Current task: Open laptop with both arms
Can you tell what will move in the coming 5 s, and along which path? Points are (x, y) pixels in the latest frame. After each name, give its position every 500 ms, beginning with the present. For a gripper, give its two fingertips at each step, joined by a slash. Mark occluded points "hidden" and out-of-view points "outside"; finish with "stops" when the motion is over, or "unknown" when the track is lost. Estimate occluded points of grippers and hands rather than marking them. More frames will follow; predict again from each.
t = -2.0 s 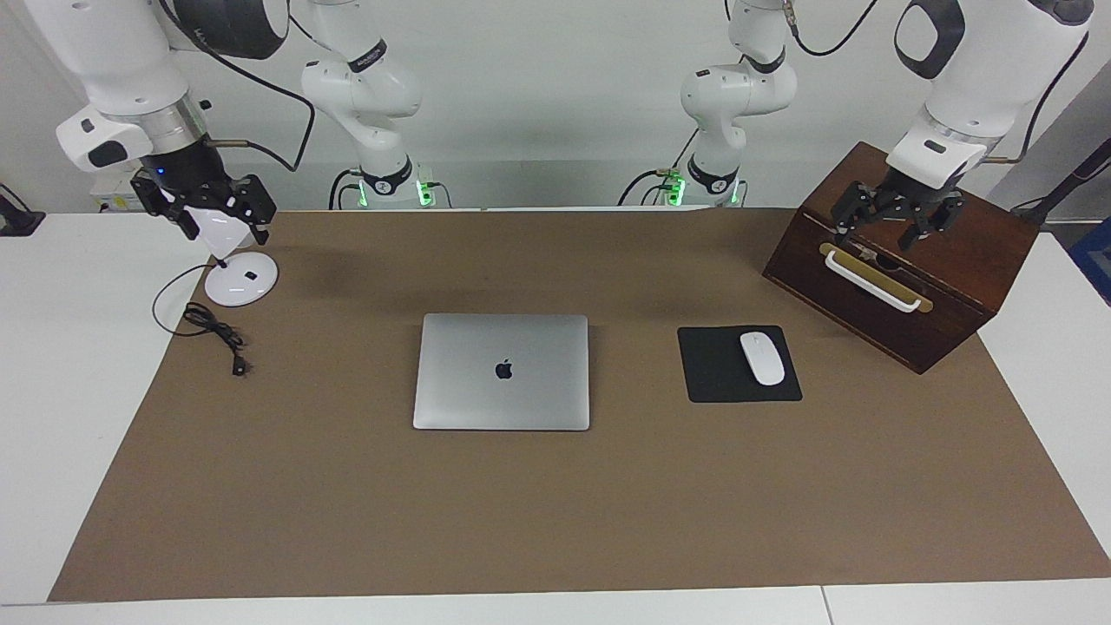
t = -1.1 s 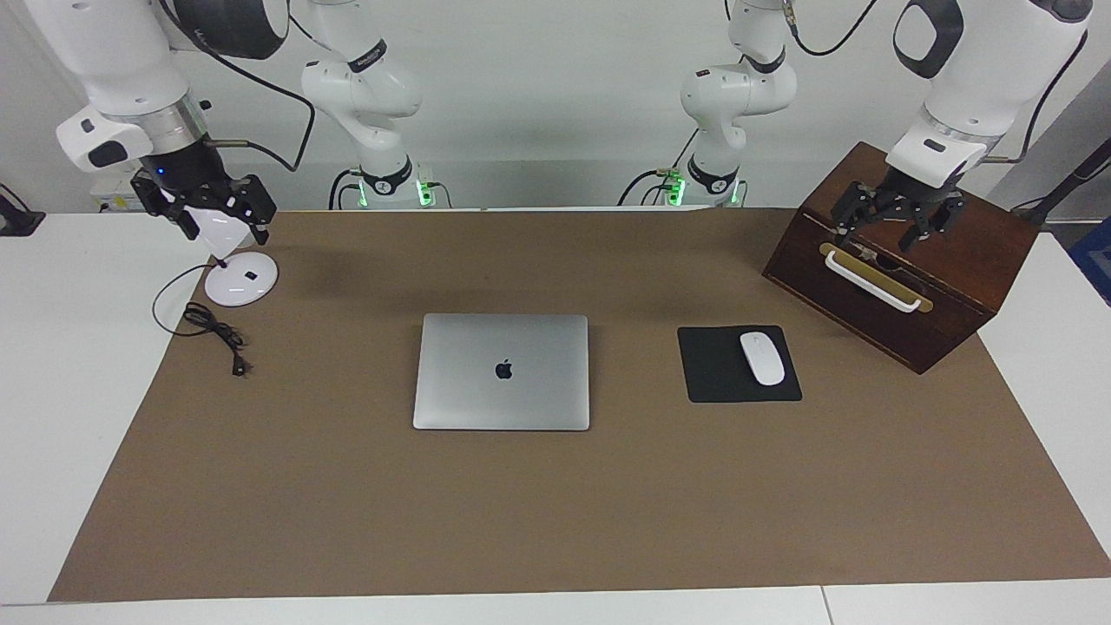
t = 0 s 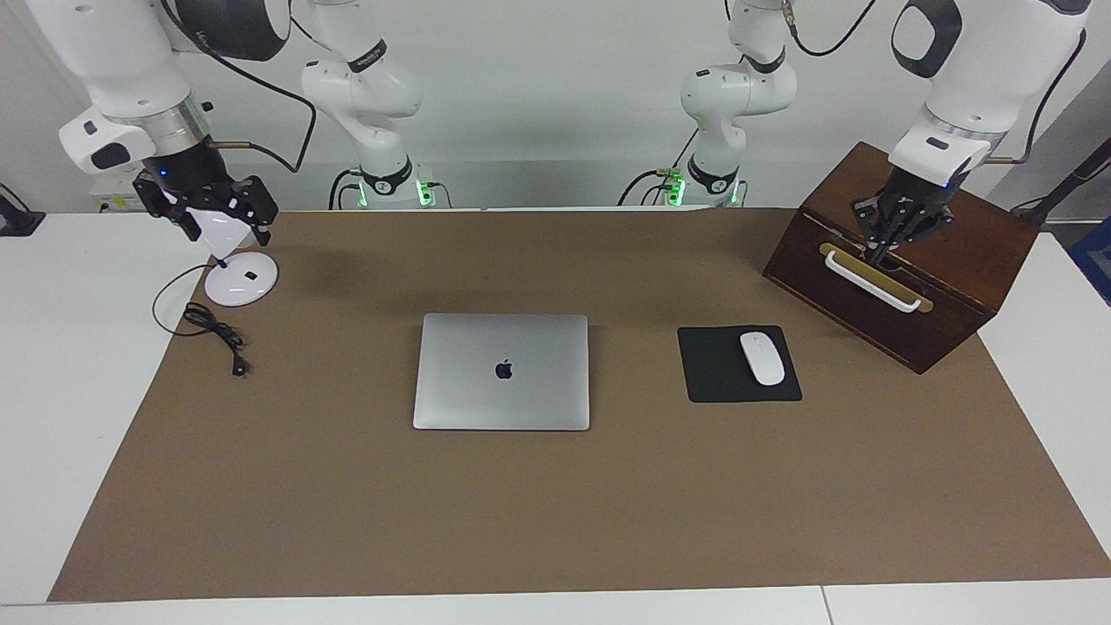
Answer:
robot's left gripper: (869, 256)/(876, 257) (846, 267)/(846, 267) (777, 279)/(778, 279) (729, 274)/(729, 274) (697, 273)/(698, 274) (655, 287)/(655, 287) (624, 307)/(624, 307) (605, 312)/(606, 313) (582, 318)/(582, 318) (576, 325)/(576, 325) (574, 333)/(574, 333)
robot's right gripper: (199, 237)/(263, 241) (249, 277)/(305, 275) (315, 294)/(354, 290) (393, 295)/(420, 293) (433, 277)/(454, 281) (434, 282)/(445, 291) (449, 289)/(456, 297) (448, 293)/(453, 298) (454, 296)/(459, 300) (478, 290)/(485, 294) (482, 298)/(490, 302)

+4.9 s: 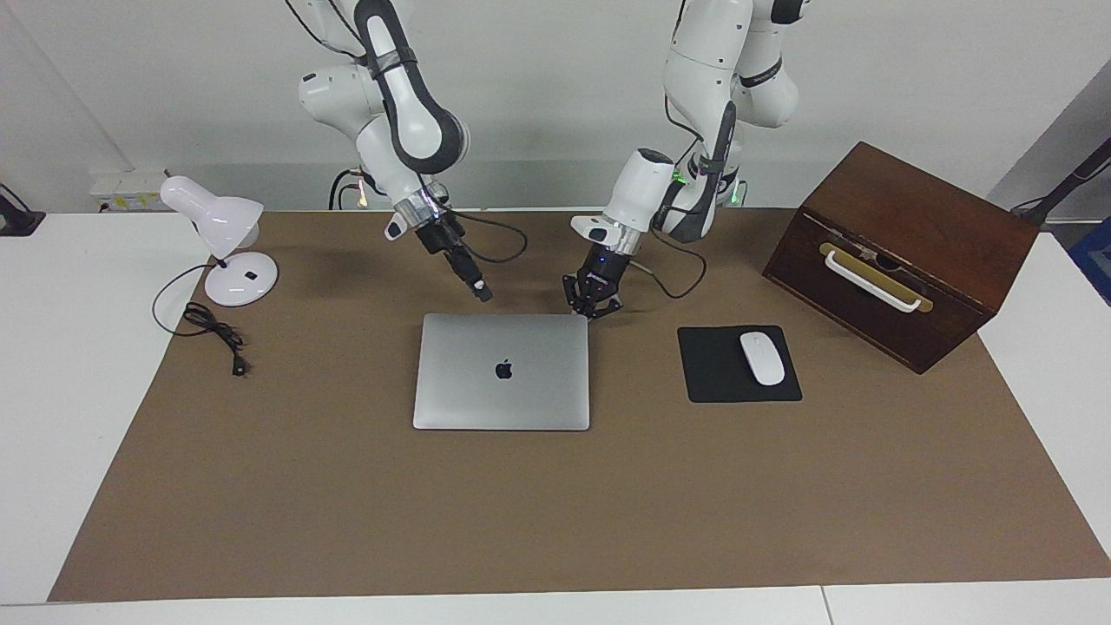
robot's right gripper: (480, 295)/(488, 299) (483, 310)/(491, 315) (482, 324)/(490, 330) (487, 318)/(495, 325) (499, 308)/(508, 316) (497, 313)/(506, 322) (490, 331)/(498, 340) (499, 333)/(508, 340) (509, 345)/(520, 346) (511, 364)/(526, 360) (498, 383)/(514, 376)

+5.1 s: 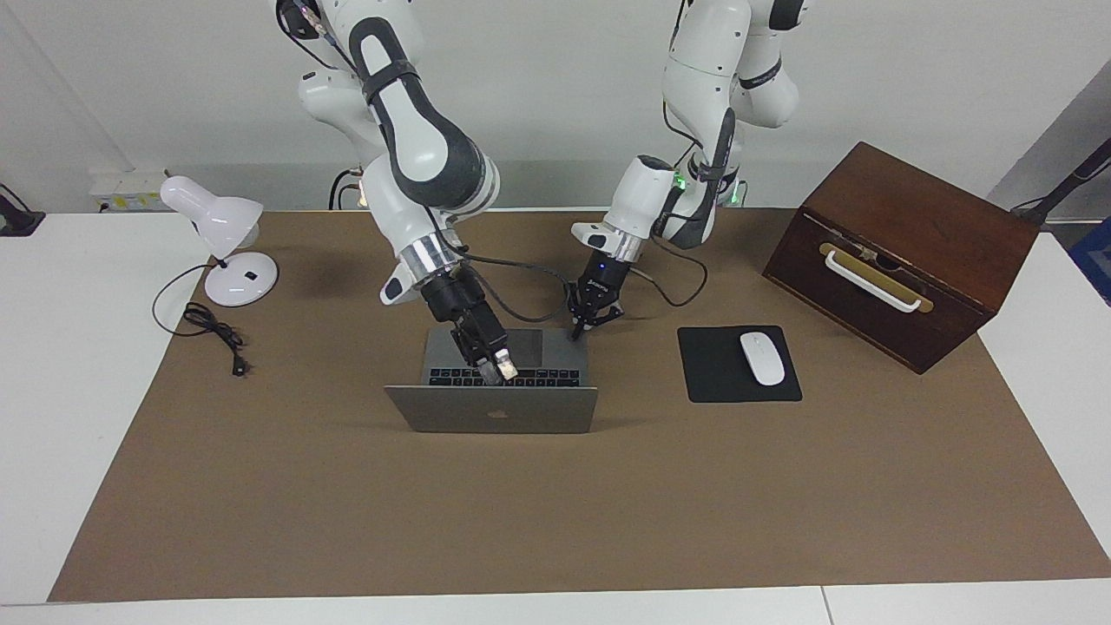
robot's left gripper: (575, 339)/(576, 339) (575, 339)/(576, 339) (583, 343)/(583, 343) (588, 344)/(588, 344) (609, 325)/(610, 325) (648, 292)/(648, 292) (685, 259)/(705, 265) (754, 237)/(808, 244) (822, 218)/(879, 219) (847, 222)/(905, 221) (848, 232)/(904, 231)
robot's right gripper: (496, 386)/(511, 378) (494, 388)/(511, 379) (505, 381)/(521, 368) (506, 378)/(530, 360) (474, 397)/(512, 369) (431, 407)/(480, 376) (389, 380)/(447, 349) (374, 315)/(436, 292) (356, 264)/(419, 254) (339, 252)/(400, 250) (261, 244)/(319, 250)

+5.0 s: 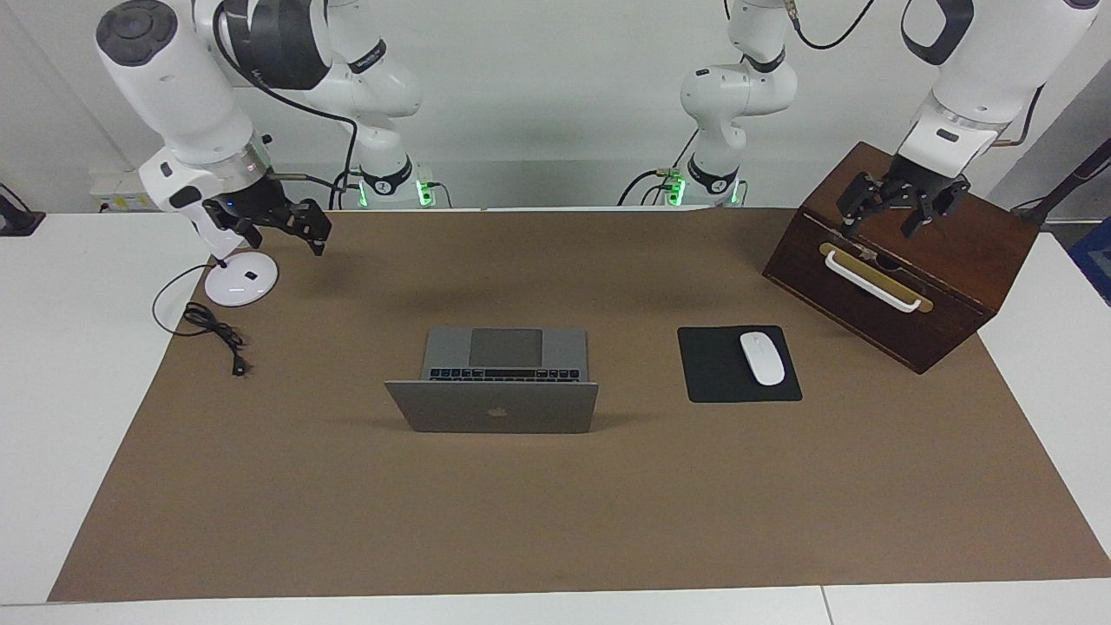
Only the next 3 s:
robot's right gripper: (259, 243)/(317, 250) (213, 225)/(273, 233) (212, 229)/(275, 235) (234, 233)/(299, 236) (223, 233)/(287, 236) (225, 232)/(289, 236) unknown

